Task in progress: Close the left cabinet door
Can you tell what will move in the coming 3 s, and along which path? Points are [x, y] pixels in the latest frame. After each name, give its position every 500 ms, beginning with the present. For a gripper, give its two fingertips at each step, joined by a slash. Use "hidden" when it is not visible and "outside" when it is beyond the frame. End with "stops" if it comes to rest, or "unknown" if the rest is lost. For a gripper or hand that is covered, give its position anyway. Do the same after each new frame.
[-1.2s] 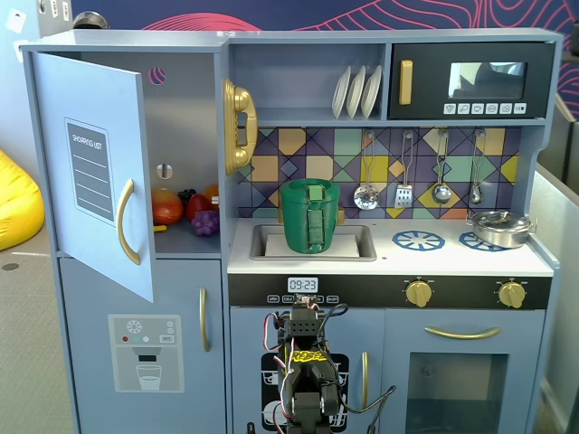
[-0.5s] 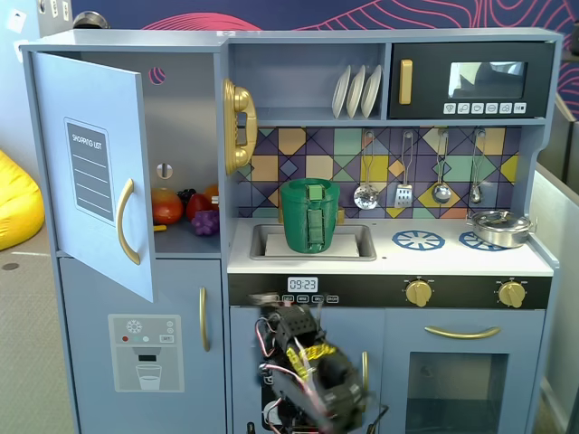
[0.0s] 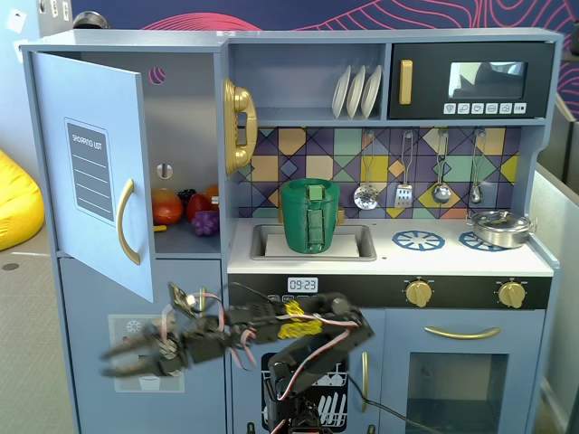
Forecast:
blue cabinet door with shopping list: [92, 173] [95, 172] [98, 170] [111, 164] [129, 154] stops
black robot gripper: [100, 356]/[100, 373] [95, 327]/[93, 342] [89, 298]/[85, 311] [115, 267]/[109, 278] [163, 235]/[154, 243] [222, 271]/[217, 282] [296, 316]/[296, 333]

